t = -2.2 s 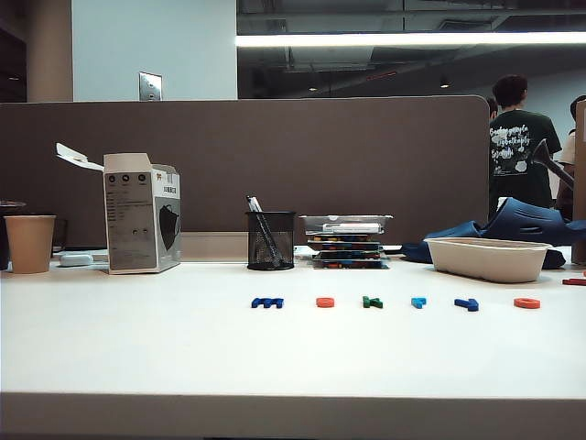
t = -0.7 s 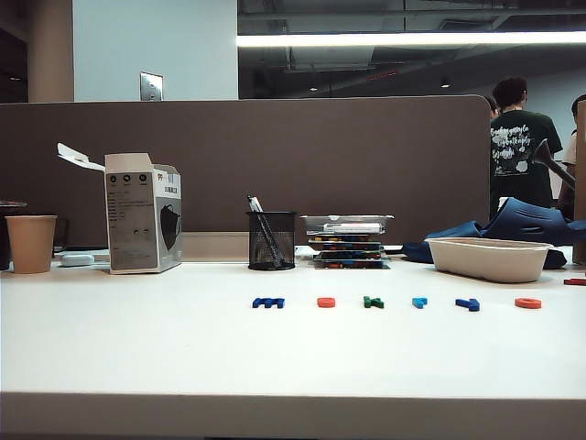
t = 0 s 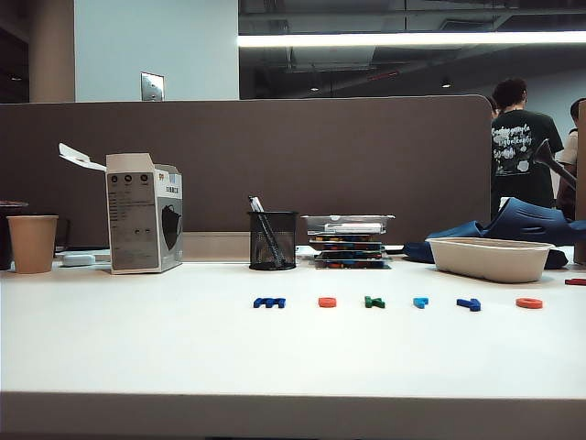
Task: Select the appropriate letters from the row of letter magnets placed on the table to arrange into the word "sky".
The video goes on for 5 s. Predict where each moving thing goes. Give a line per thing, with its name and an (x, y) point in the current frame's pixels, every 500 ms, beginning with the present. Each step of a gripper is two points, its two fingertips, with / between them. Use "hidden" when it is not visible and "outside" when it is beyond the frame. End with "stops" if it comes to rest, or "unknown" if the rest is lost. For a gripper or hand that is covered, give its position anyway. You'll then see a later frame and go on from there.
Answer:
robot's right gripper: outside outside outside outside (483, 16)/(486, 18) (350, 132)/(369, 140) (313, 221)/(350, 228) (319, 269)/(358, 275) (316, 273)/(355, 279) (311, 294)/(350, 299) (296, 298)/(335, 302)

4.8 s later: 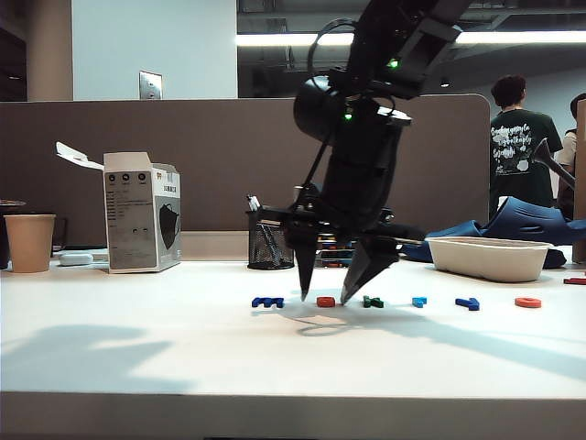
orange letter s magnet: (326, 302) (325, 302) (324, 302) (324, 302) (323, 302) (322, 302) (323, 307) (320, 318) (310, 326) (316, 328) (318, 329)
robot's right gripper: (301, 296)/(340, 300) (299, 299)/(338, 302) (306, 303)/(337, 304) (314, 305)/(330, 305) (314, 305)/(330, 305) (313, 304)/(329, 305) (314, 308)/(330, 308) (314, 315)/(331, 315) (300, 324)/(319, 323) (309, 327)/(328, 326) (301, 328)/(341, 325)

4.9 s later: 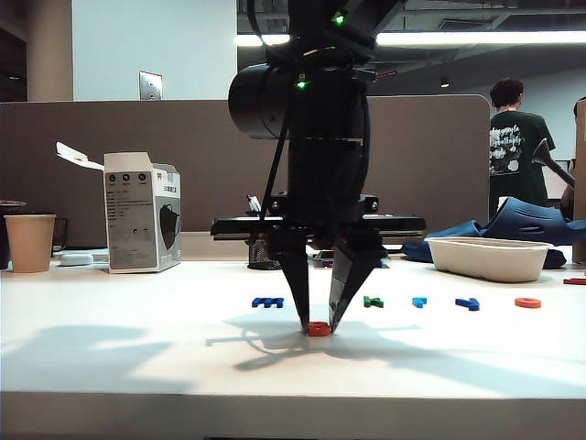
green letter k magnet: (373, 302) (373, 302) (373, 302) (373, 302) (373, 302) (370, 302) (370, 302) (371, 303) (367, 307) (363, 315) (367, 323)
robot's right gripper: (307, 328)/(334, 327) (286, 264)/(323, 263) (352, 246)/(382, 245) (350, 293)/(381, 293) (356, 297)/(387, 298) (354, 298)/(381, 300) (357, 303)/(383, 304) (363, 304)/(381, 304) (354, 310)/(373, 310) (351, 318)/(371, 316) (353, 331)/(374, 327)

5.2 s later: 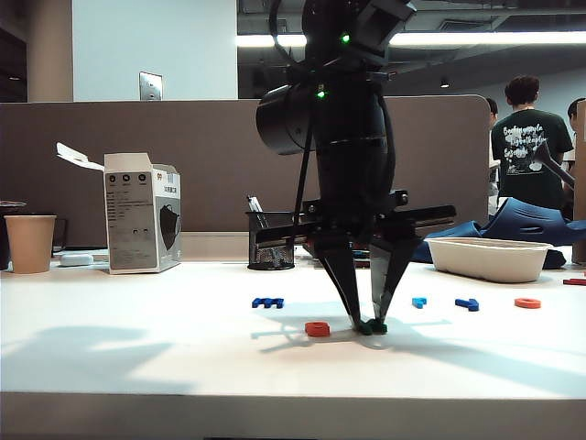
robot's right gripper: (359, 338)/(381, 334) (358, 335)/(382, 331) (355, 329)/(388, 324) (369, 260)/(400, 258) (438, 252)/(471, 250) (449, 276)/(481, 276) (450, 298)/(482, 296) (447, 305)/(479, 303) (451, 306)/(476, 305) (455, 307)/(475, 306) (449, 313)/(470, 312)

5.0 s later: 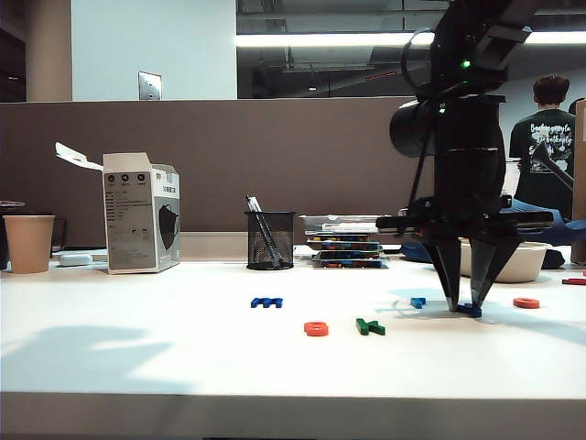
dark blue letter y magnet: (469, 310) (452, 317) (435, 325) (406, 332) (412, 328) (421, 327) (427, 327) (434, 328) (443, 329) (452, 329) (458, 329)
robot's right gripper: (451, 312)/(472, 311) (435, 322)/(456, 321) (424, 332)/(448, 333) (388, 334)/(412, 335) (398, 331)/(422, 333) (417, 333)/(441, 334) (420, 334)/(443, 335) (426, 335)/(451, 336) (431, 331)/(466, 332) (435, 328)/(472, 328) (424, 301)/(460, 302)

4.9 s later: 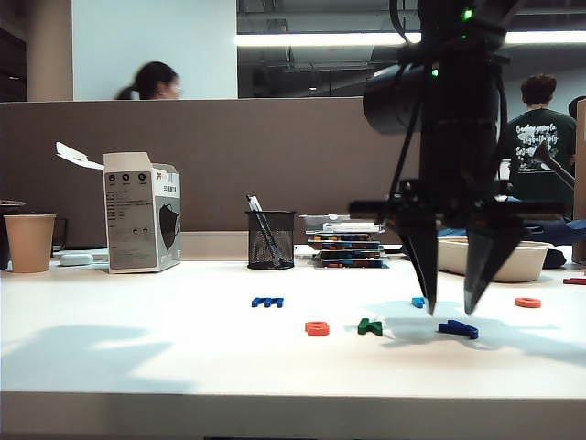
dark blue letter y magnet: (458, 329) (458, 329) (446, 328) stops
robot's right gripper: (431, 310)/(468, 310) (430, 301)/(467, 301) (424, 319)/(461, 321) (425, 294)/(461, 297) (449, 167)/(456, 167) outside outside outside outside outside outside

